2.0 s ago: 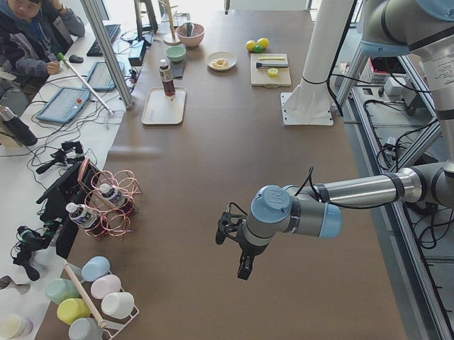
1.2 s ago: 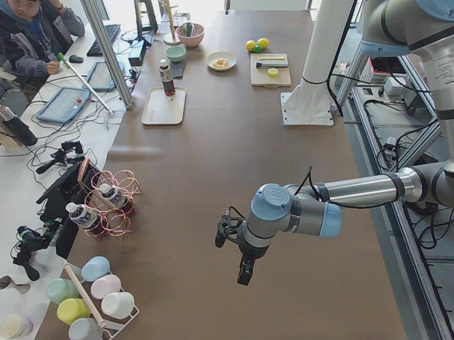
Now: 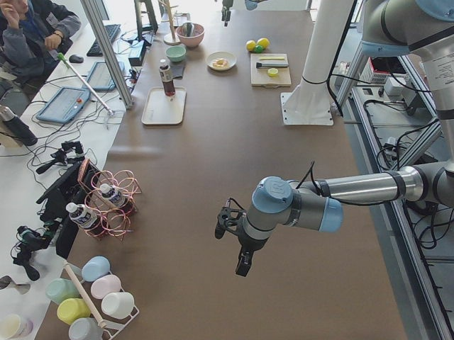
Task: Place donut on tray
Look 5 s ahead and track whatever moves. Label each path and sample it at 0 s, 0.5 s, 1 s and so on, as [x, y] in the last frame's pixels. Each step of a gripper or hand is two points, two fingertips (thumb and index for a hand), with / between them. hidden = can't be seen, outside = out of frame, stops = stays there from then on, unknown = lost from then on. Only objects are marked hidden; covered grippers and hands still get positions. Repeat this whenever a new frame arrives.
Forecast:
cream plate: [221, 61] [221, 61] [221, 61] [220, 61] [217, 61] [215, 62] [213, 64] [212, 68] [220, 76] [223, 83] [223, 86]
golden donut: [220, 62] [220, 62] [220, 62] [219, 63] [217, 63] [214, 65] [212, 67] [211, 70] hidden hidden hidden
hand on the left: [12, 7]/[4, 4] [36, 21]/[33, 22] [61, 35]/[61, 39] [72, 42]/[74, 47] stops
robot's left gripper: [239, 271]/[244, 245] [238, 272]/[243, 246] [238, 271]/[242, 245] [237, 271]/[242, 244] [237, 270]/[242, 243] [237, 269]/[241, 243] [221, 240]/[225, 215] [211, 178]/[214, 158] [219, 135]/[219, 117] [230, 112]/[228, 96] [232, 107]/[230, 93]
robot's right gripper: [225, 25]/[222, 20] [220, 43]/[219, 38] [216, 51]/[215, 47] [216, 54]/[216, 51] [215, 54]/[215, 53] [214, 53]/[214, 52] [213, 54]/[213, 54] [212, 59]/[212, 59] [218, 71]/[218, 71] [225, 75]/[225, 75] [229, 79]/[229, 79]

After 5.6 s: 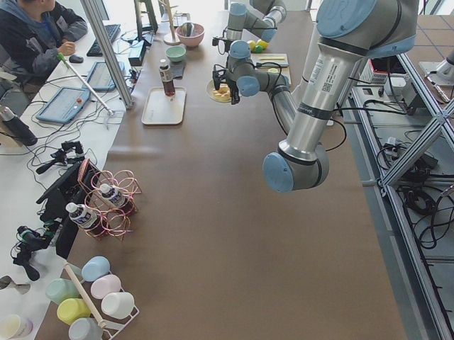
cream plate: [223, 90] [224, 89] [224, 87] [222, 87] [215, 89] [206, 92] [180, 103] [165, 107] [159, 107] stops
golden donut: [222, 92] [222, 91] [223, 89] [221, 89] [213, 91] [204, 94] [177, 105] [162, 109] [156, 109] stops
robot's left gripper: [233, 105]/[231, 96] [233, 103]/[232, 99] [233, 101]/[232, 100] [232, 101]/[232, 100] [230, 99]/[230, 98] [215, 105]/[215, 104] [189, 114]/[189, 114] [174, 120]/[174, 119] [169, 120]/[168, 119] [173, 116]/[172, 116] [175, 118]/[170, 110]
robot's right gripper: [227, 78]/[228, 78] [227, 78]/[227, 78] [227, 76]/[228, 76] [228, 73]/[230, 71] [228, 67]/[230, 64] [226, 56]/[229, 54] [223, 50]/[224, 46] [218, 38]/[217, 32] [222, 26]/[219, 21] [223, 22]/[219, 17] [223, 21]/[219, 16]

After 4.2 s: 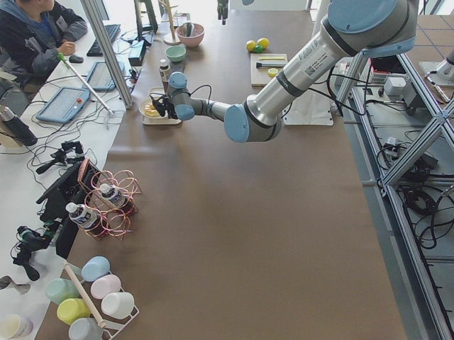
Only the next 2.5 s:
hand on the left: [73, 43]/[75, 47] [73, 43]/[75, 47] [73, 43]/[75, 47] [71, 44]/[73, 48] [64, 46]/[67, 49] [57, 49]/[60, 51]
robot's left gripper: [170, 118]/[169, 117] [174, 116]/[172, 114] [179, 121]/[170, 108] [189, 143]/[187, 127] [196, 192]/[203, 173] [216, 238]/[227, 215]
robot's right gripper: [223, 24]/[219, 19] [223, 21]/[219, 16] [222, 20]/[218, 15] [219, 16]/[216, 11] stops

